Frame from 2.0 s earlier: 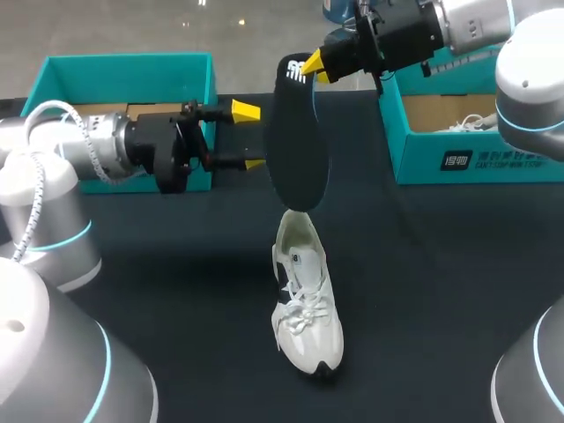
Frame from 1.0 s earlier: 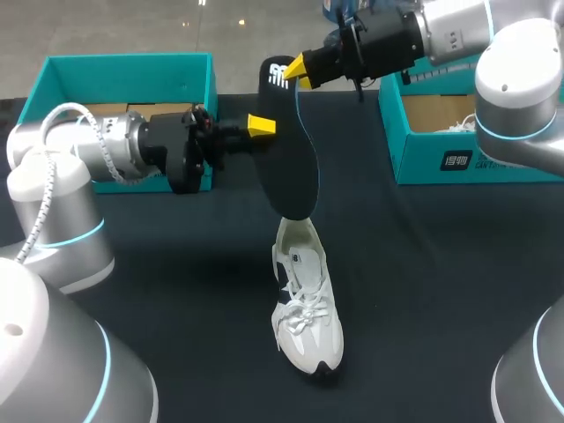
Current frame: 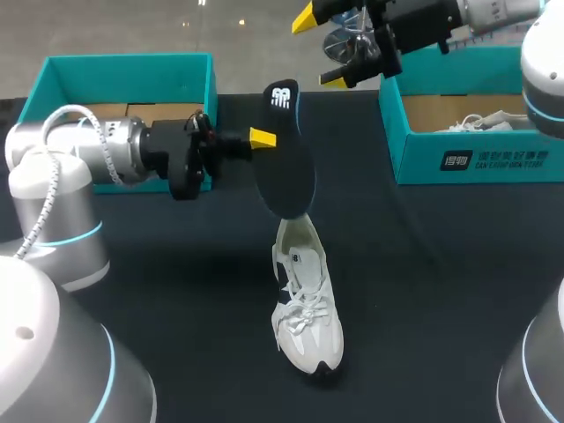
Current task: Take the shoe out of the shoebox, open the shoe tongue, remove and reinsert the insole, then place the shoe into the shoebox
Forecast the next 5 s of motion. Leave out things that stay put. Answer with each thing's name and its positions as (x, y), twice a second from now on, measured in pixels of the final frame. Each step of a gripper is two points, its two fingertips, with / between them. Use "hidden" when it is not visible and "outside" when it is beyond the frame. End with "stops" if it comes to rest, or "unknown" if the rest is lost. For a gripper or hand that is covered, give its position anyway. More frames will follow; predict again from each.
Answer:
black and blue insole: (285, 155) (292, 163) (300, 171) (304, 174) (304, 174) (303, 174) (303, 174) (293, 177) (280, 182) (274, 171) (275, 164)
left gripper: (276, 141)/(276, 146) (284, 149)/(284, 154) (293, 157)/(292, 162) (297, 160)/(296, 166) (297, 160)/(296, 166) (296, 160)/(295, 166) (296, 160)/(295, 166) (284, 166)/(284, 173) (269, 174)/(271, 183) (266, 174)/(267, 182) (269, 173)/(270, 177)
right gripper: (293, 31)/(320, 84) (296, 22)/(338, 66) (300, 14)/(356, 48) (291, 37)/(359, 52) (280, 72)/(354, 71) (277, 85)/(352, 82) (272, 87)/(347, 84) stops

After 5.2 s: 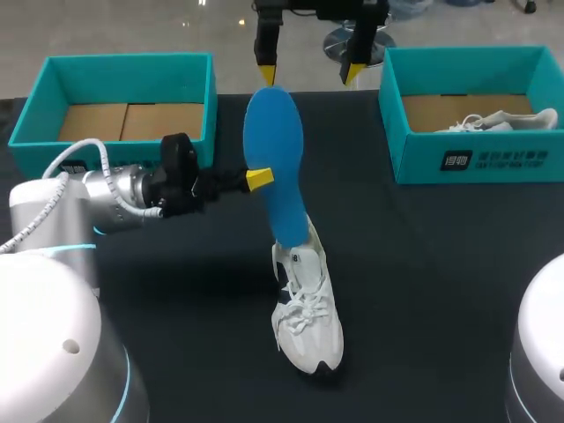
black and blue insole: (278, 163) (277, 158) (279, 162) (279, 164) (279, 166) (279, 167) (279, 147) (263, 152) (262, 153) (261, 154) (256, 161)
left gripper: (271, 173)/(272, 175) (270, 162)/(271, 159) (273, 164)/(274, 160) (273, 163)/(274, 159) (273, 162)/(274, 158) (273, 162)/(274, 158) (271, 148)/(272, 144) (254, 163)/(255, 161) (253, 164)/(254, 164) (252, 166)/(253, 168) (246, 172)/(247, 177)

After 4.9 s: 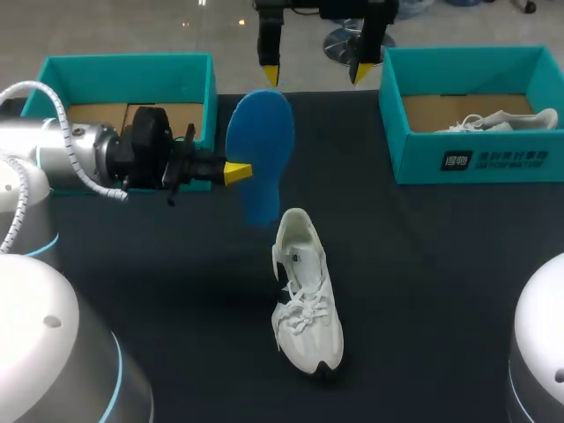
black and blue insole: (260, 154) (254, 169) (254, 171) (252, 173) (250, 174) (253, 169) (258, 163) (264, 157) (275, 156) stops
left gripper: (251, 167)/(252, 170) (244, 173)/(245, 180) (245, 175)/(246, 182) (246, 168)/(245, 175) (247, 161)/(244, 168) (249, 156)/(247, 163) (252, 153)/(251, 159) (256, 149)/(255, 154) (268, 148)/(267, 153) stops
right gripper: (275, 86)/(355, 84) (275, 86)/(355, 84) (275, 86)/(355, 84) (275, 86)/(355, 84) (275, 86)/(355, 84) (275, 86)/(355, 84) (275, 86)/(355, 84) (275, 86)/(355, 84) (273, 86)/(352, 84) (269, 88)/(342, 90) (291, 111)/(351, 120)

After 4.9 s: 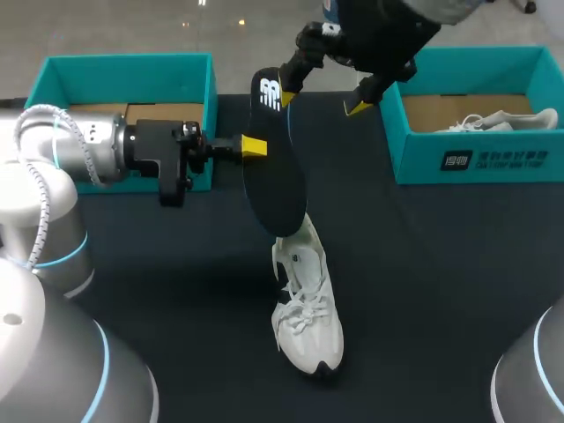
right gripper: (283, 107)/(346, 114) (322, 126)/(368, 144) (328, 118)/(356, 150) (319, 124)/(340, 151) (306, 128)/(326, 155) (293, 132)/(311, 158) (279, 136)/(297, 162) (275, 138)/(290, 161) (270, 140)/(283, 159) (265, 143)/(277, 158) (272, 150)/(276, 157)

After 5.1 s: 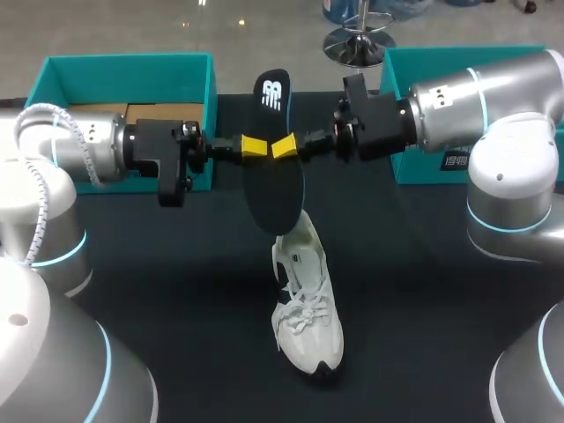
black and blue insole: (273, 156) (284, 158) (295, 160) (307, 161) (307, 161) (307, 161) (307, 161) (307, 161) (307, 159) (308, 146) (303, 152)
left gripper: (267, 148)/(266, 153) (249, 150)/(246, 169) (231, 152)/(227, 184) (213, 153)/(207, 199) (207, 145)/(190, 201) (207, 192)/(182, 245) (209, 193)/(182, 242) (195, 202)/(169, 243) (183, 209)/(161, 244) (177, 211)/(157, 249) (177, 211)/(157, 249)
right gripper: (273, 152)/(276, 157) (285, 153)/(287, 158) (296, 154)/(299, 159) (308, 155)/(310, 160) (307, 155)/(310, 160) (307, 155)/(309, 160) (307, 155)/(309, 160) (307, 155)/(309, 160) (307, 153)/(310, 158) (308, 143)/(311, 148) (304, 152)/(307, 156)

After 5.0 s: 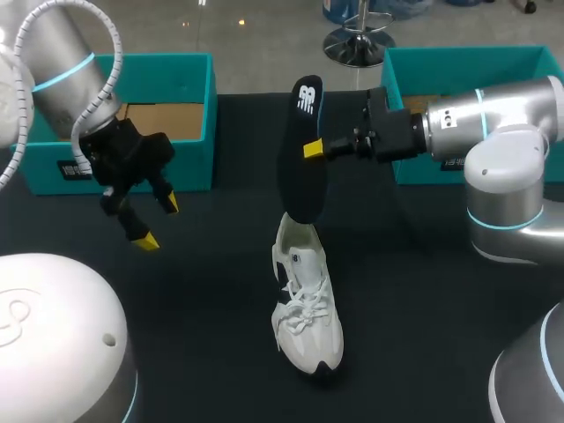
black and blue insole: (303, 152) (290, 181) (295, 177) (300, 176) (301, 184) (297, 203) (296, 218) (301, 225) (301, 228) (301, 235) (300, 244)
right gripper: (304, 152)/(307, 156) (291, 179)/(293, 183) (296, 177)/(298, 181) (300, 178)/(303, 183) (301, 187)/(304, 191) (296, 207)/(299, 211) (291, 221)/(294, 225) (290, 226)/(292, 230) (293, 226)/(296, 230) (292, 231)/(295, 235) (288, 239)/(291, 242)

